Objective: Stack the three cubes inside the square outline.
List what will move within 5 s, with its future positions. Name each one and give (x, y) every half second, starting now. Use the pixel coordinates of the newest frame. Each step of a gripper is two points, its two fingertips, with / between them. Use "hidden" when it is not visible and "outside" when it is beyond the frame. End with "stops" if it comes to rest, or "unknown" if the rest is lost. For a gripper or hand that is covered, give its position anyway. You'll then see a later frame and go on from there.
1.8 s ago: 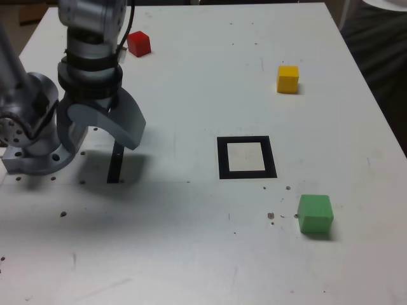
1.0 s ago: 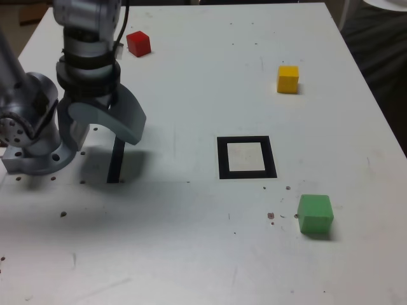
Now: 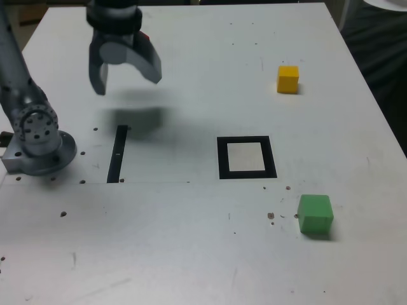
red cube: (139, 44) (139, 44) (139, 44) (139, 44) (139, 44) (139, 44) (139, 45) (139, 46) (152, 50) (164, 55) (182, 80)
gripper: (158, 96)/(107, 89) (169, 63)/(122, 58) (173, 50)/(131, 48) (161, 42)/(122, 42) (157, 45)/(123, 44) (139, 49)/(128, 48) (139, 50)/(129, 49) (140, 49)/(129, 49) (154, 45)/(142, 44) (169, 61)/(156, 60) (188, 87)/(174, 85)

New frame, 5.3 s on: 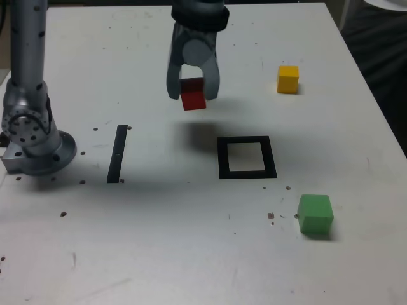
red cube: (193, 94) (220, 121) (233, 137) (240, 145) (241, 148) (243, 151) stops
gripper: (199, 100)/(184, 98) (230, 129)/(214, 125) (237, 143)/(222, 139) (259, 155)/(231, 148) (280, 161)/(227, 147) (285, 134)/(231, 123) (293, 96)/(241, 86) (300, 83)/(251, 71) (313, 84)/(267, 74) (302, 90)/(274, 84) (288, 86)/(276, 84)

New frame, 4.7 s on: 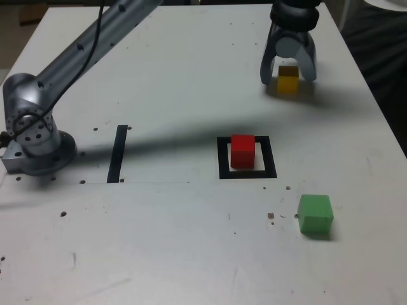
yellow cube: (287, 79) (285, 79) (274, 75) (258, 75) (242, 92) (239, 113) (239, 123) (240, 133) stops
gripper: (289, 86)/(275, 83) (288, 87)/(276, 84) (287, 87)/(275, 84) (265, 80)/(251, 76) (249, 100)/(234, 98) (247, 129)/(231, 126) (251, 137)/(234, 134) (284, 149)/(227, 139) (281, 144)/(222, 135) (288, 121)/(225, 111) (331, 159)/(264, 137)

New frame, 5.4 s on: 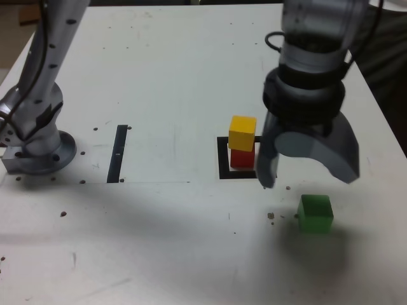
green cube: (315, 214) (315, 214) (315, 214) (315, 214) (291, 177) (261, 130) (238, 94) (241, 102) (243, 109) (244, 115) (244, 115)
gripper: (344, 190)/(274, 174) (342, 220)/(275, 204) (332, 241)/(292, 231) (312, 231)/(295, 227) (308, 222)/(291, 218) (277, 143)/(259, 140) (241, 109)/(224, 106) (245, 119)/(229, 115) (267, 130)/(233, 122) (285, 138)/(225, 122) (265, 104)/(203, 95)

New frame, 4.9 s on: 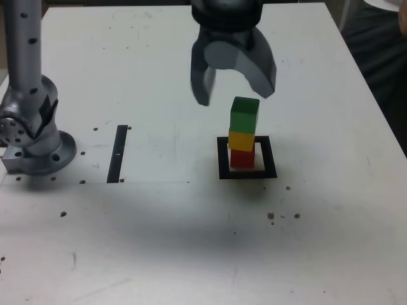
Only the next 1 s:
gripper: (273, 107)/(211, 97) (207, 110)/(147, 104) (163, 147)/(106, 138)

